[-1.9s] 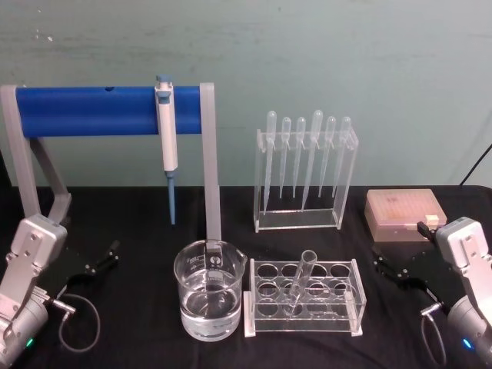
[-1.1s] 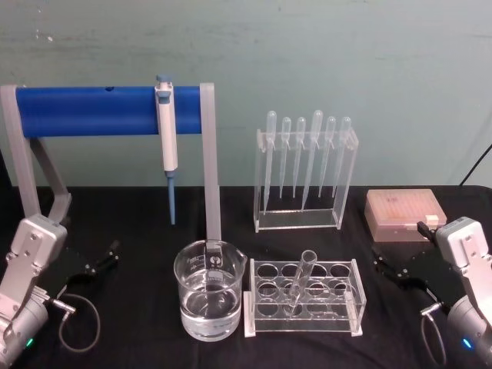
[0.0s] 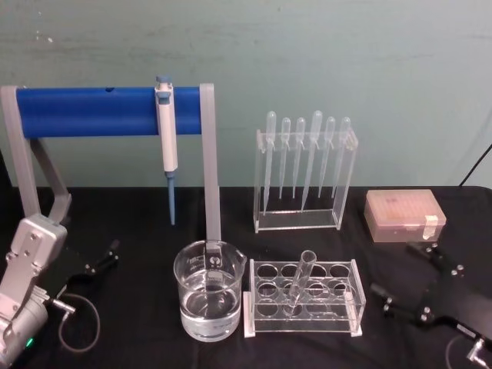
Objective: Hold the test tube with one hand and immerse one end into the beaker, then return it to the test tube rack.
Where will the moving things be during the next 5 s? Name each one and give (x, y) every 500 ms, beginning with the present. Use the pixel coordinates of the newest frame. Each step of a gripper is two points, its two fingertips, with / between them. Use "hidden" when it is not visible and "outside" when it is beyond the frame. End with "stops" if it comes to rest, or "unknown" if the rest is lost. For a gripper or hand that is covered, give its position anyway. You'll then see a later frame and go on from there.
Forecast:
clear glass test tube: (300, 282) (300, 282) (300, 282) (300, 282) (300, 282) (300, 282) (301, 282) (303, 276) (303, 261) (302, 246) (305, 231)
robot's right gripper: (376, 288)/(410, 246) (333, 308)/(351, 259) (308, 299)/(325, 252) (296, 292)/(313, 245) (285, 296)/(301, 248) (285, 292)/(300, 250) (289, 281)/(297, 259) (293, 276)/(297, 264) (295, 268)/(299, 256) (291, 239)/(295, 229) (292, 221)/(296, 211)

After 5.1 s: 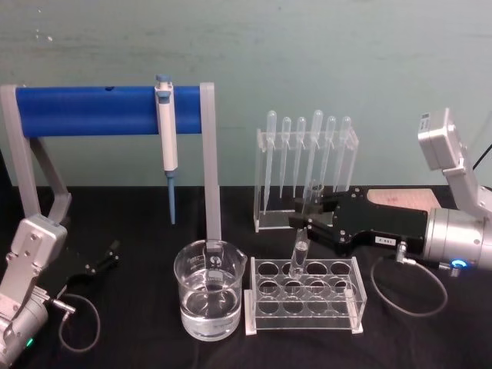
clear glass test tube: (306, 228) (304, 218) (301, 206) (271, 187) (228, 190) (218, 216) (214, 245) (212, 262) stops
robot's right gripper: (293, 219)/(297, 208) (292, 207)/(296, 196) (288, 196)/(292, 186) (256, 175)/(260, 165) (214, 178)/(217, 167) (203, 205)/(206, 195) (200, 238)/(203, 228) (198, 257)/(201, 246) stops

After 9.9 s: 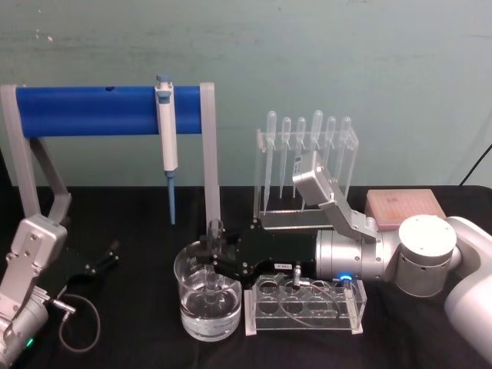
clear glass test tube: (214, 264) (214, 264) (214, 264) (214, 264) (214, 264) (214, 264) (214, 264) (214, 264) (214, 261) (214, 254) (214, 247)

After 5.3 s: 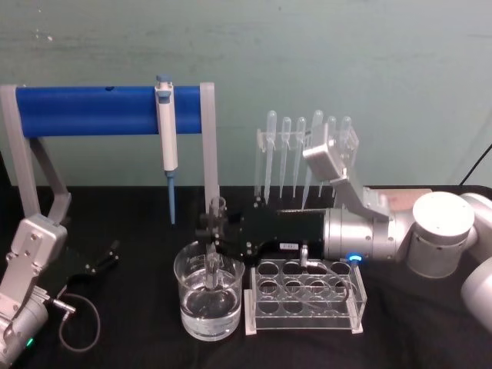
clear glass test tube: (214, 243) (230, 215) (277, 211) (312, 243) (317, 247) (314, 248) (311, 249) (311, 255) (309, 265) (306, 275) (307, 280)
robot's right gripper: (200, 233)/(203, 222) (212, 202)/(215, 189) (267, 206)/(271, 193) (300, 237)/(305, 225) (303, 240)/(308, 228) (301, 243)/(306, 230) (297, 242)/(302, 230) (299, 248)/(304, 236) (296, 260)/(301, 249) (294, 270)/(299, 259) (296, 275)/(301, 264)

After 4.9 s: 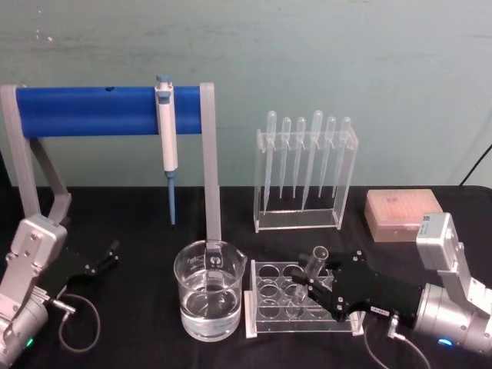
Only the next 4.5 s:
robot's right gripper: (296, 274)/(301, 263) (294, 279)/(302, 261) (286, 282)/(305, 240) (290, 260)/(318, 208) (337, 211)/(381, 169) (356, 212)/(404, 190) (337, 229)/(380, 209) stops

